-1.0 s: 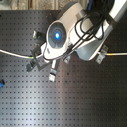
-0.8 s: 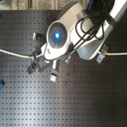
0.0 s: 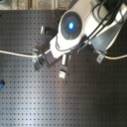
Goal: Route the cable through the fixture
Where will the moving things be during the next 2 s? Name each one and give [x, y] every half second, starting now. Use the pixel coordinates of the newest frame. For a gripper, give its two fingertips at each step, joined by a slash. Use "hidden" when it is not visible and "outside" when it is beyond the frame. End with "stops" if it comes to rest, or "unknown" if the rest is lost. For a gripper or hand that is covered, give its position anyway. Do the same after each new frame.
white cable: [67, 44] [65, 43] [63, 47] [64, 48] [65, 49]
robot's right gripper: [68, 45]/[69, 44] [65, 44]/[66, 43] [62, 48]/[63, 48] [64, 49]/[65, 48] [65, 47]/[66, 47]

